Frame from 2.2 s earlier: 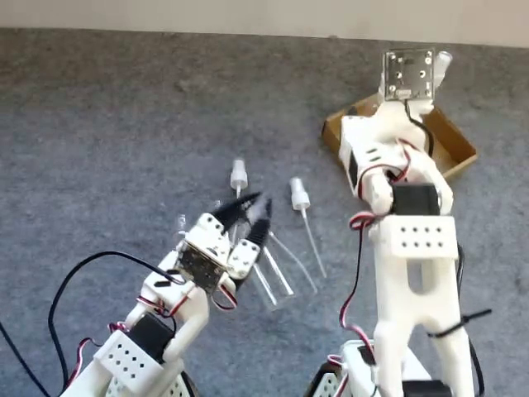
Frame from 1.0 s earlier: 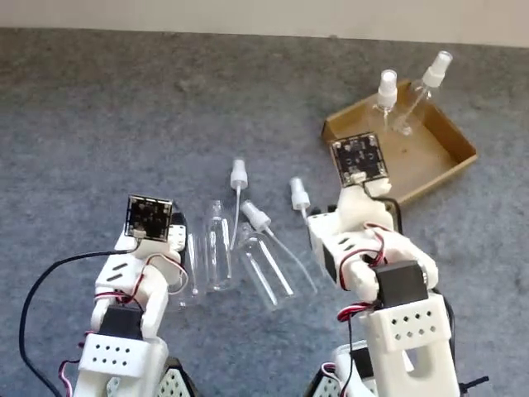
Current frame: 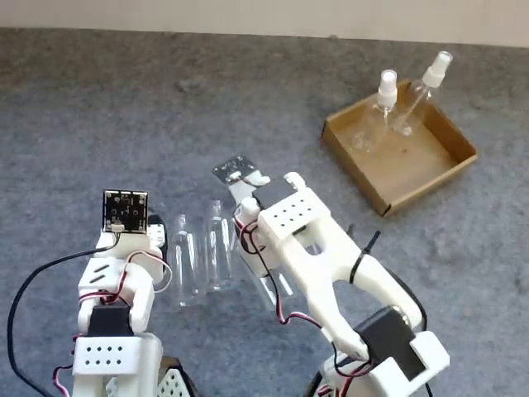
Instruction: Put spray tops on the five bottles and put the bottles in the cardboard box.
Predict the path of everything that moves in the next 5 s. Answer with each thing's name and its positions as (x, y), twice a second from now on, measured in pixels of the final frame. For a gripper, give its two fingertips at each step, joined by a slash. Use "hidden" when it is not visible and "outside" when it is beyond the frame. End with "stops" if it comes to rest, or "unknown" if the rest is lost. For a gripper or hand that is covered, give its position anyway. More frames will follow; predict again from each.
clear plastic bottle: (264, 266) (264, 266) (262, 272) (261, 274) (270, 259) (292, 232) (316, 219) (327, 228) (331, 227) (336, 227) (336, 227)
clear plastic bottle: (187, 261) (187, 261) (189, 261) (189, 261) (194, 261) (201, 259) stops
clear plastic bottle: (218, 246) (218, 246) (221, 247) (221, 247) (227, 246) (235, 246) stops
left gripper: (141, 203)/(150, 204) (140, 203)/(150, 204) (140, 203)/(150, 204) (140, 203)/(150, 204) (140, 203)/(150, 204) (140, 203)/(150, 204) (140, 203)/(150, 204) (139, 204)/(149, 206) (137, 208)/(147, 210) (136, 212)/(146, 214) (153, 201)/(163, 204)
right gripper: (248, 255)/(279, 236) (241, 261)/(277, 242) (242, 268)/(274, 252) (243, 271)/(272, 257) (252, 255)/(281, 241) (272, 228)/(305, 214) (292, 220)/(332, 206) (301, 228)/(344, 217) (307, 225)/(349, 216) (313, 221)/(355, 216) (314, 220)/(356, 216)

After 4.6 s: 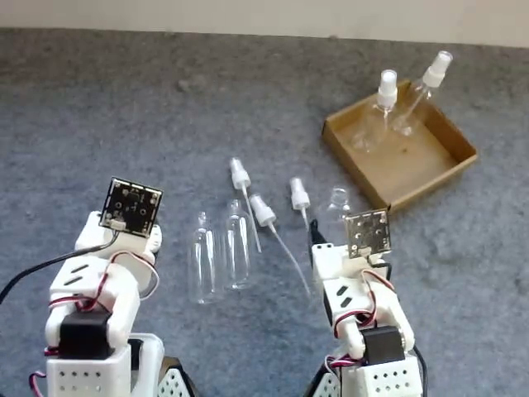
clear plastic bottle: (336, 227) (336, 227) (336, 227) (334, 227) (333, 227) (333, 227) (333, 227) (331, 228) (327, 229) stops
white spray top with tube: (246, 198) (246, 198) (246, 198) (246, 198) (246, 198) (235, 200) (235, 179) (221, 144) (202, 107) (184, 70) (169, 106)
left gripper: (136, 213)/(145, 215) (157, 198)/(167, 201) (176, 187)/(188, 190) (211, 170)/(229, 175) (222, 165)/(268, 173) (223, 180)/(244, 185) (223, 156)/(241, 158) (206, 113)/(227, 115) (185, 68)/(208, 69) (164, 23)/(190, 23) (149, 61)/(179, 65)
right gripper: (314, 220)/(356, 216) (314, 220)/(356, 216) (314, 220)/(356, 216) (311, 220)/(354, 216) (310, 220)/(353, 216) (310, 220)/(353, 216) (310, 220)/(353, 216) (307, 221)/(350, 216) (303, 223)/(346, 215) stops

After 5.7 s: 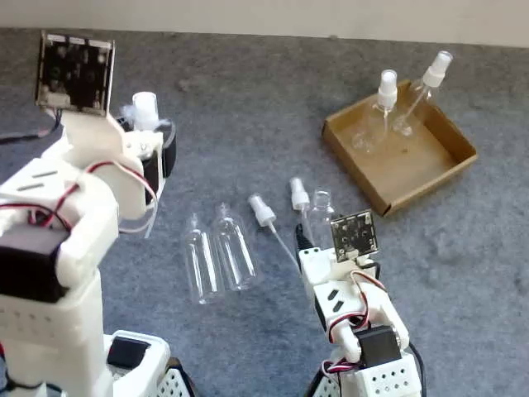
clear plastic bottle: (324, 229) (323, 223) (292, 218) (274, 216) (272, 216) stops
white spray top with tube: (150, 156) (171, 153) (222, 145) (226, 120) (232, 134) (240, 154) (248, 151) (256, 148) (253, 146) (246, 147) (259, 153)
left gripper: (128, 113)/(164, 123) (151, 115)/(191, 125) (200, 114)/(241, 119) (197, 91)/(245, 92) (199, 113)/(253, 115) (206, 139)/(263, 142) (217, 134)/(269, 137) (228, 128)/(276, 133) (224, 127)/(273, 130) (213, 129)/(266, 131) (235, 131)/(278, 138)
right gripper: (299, 224)/(341, 215) (299, 216)/(342, 208) (264, 216)/(308, 201) (249, 213)/(293, 196) (247, 215)/(292, 197) (247, 217)/(292, 199) stops

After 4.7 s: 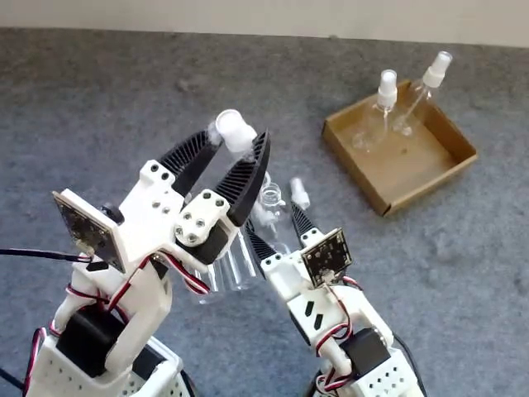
white spray top with tube: (247, 148) (266, 157) (268, 184) (269, 198) (268, 208) (273, 199) (273, 199) (273, 199) (273, 200) (272, 203) (272, 205)
left gripper: (214, 130)/(266, 131) (249, 132)/(285, 143) (252, 161)/(286, 170) (253, 175)/(288, 184) (252, 184)/(287, 194) (255, 187)/(304, 215) (256, 186)/(305, 214) (218, 178)/(270, 202) (183, 177)/(218, 193) (143, 190)/(159, 193) (171, 208)/(184, 210)

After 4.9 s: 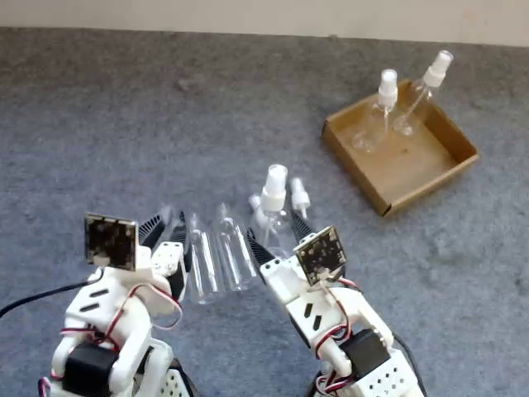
clear plastic bottle: (274, 227) (275, 232) (276, 236) (276, 236) (278, 235) (307, 226) (293, 222) (292, 203) (261, 219) (300, 212) (355, 199)
white spray top with tube: (272, 204) (272, 208) (272, 211) (272, 211) (274, 210) (303, 199) (292, 196) (295, 180) (265, 196) (310, 193) (373, 184)
left gripper: (169, 209)/(182, 212) (179, 203)/(191, 205) (187, 198)/(198, 199) (187, 197)/(198, 199) (187, 197)/(198, 199) (187, 197)/(198, 199) (222, 212)/(232, 215) (260, 246)/(269, 252) (265, 266)/(274, 272) (259, 254)/(267, 260) (249, 235)/(257, 240)
right gripper: (249, 228)/(292, 210) (250, 233)/(292, 214) (251, 237)/(293, 218) (251, 237)/(293, 218) (254, 236)/(294, 217) (280, 221)/(322, 208) (266, 218)/(310, 203) (265, 193)/(313, 182) (233, 212)/(282, 197) (274, 204)/(325, 194) (333, 190)/(386, 185)

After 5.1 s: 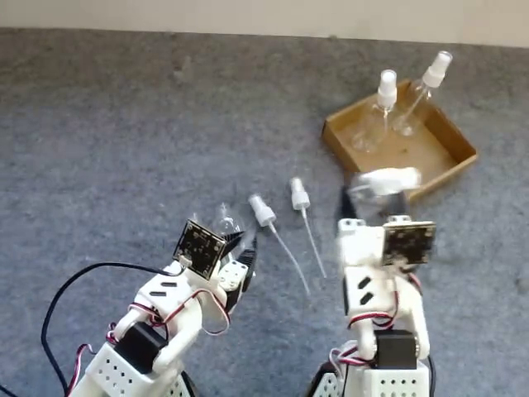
clear plastic bottle: (366, 197) (395, 177) (425, 158) (454, 138) (454, 123) (452, 120) (450, 122) (452, 120) (453, 120) (454, 120) (450, 129)
white spray top with tube: (385, 183) (414, 162) (444, 141) (473, 121) (470, 106) (464, 103) (461, 104) (467, 104) (469, 104) (469, 103) (465, 117)
left gripper: (247, 231)/(255, 236) (241, 227)/(249, 231) (234, 223)/(242, 227) (227, 219)/(235, 222) stops
right gripper: (345, 187)/(398, 184) (376, 166)/(424, 167) (408, 145)/(449, 151) (440, 124)/(474, 135) (440, 112)/(473, 123) (437, 111)/(469, 122) (435, 113)/(467, 124) (433, 114)/(479, 126) (432, 114)/(482, 127) (433, 114)/(483, 127) (437, 113)/(486, 128)

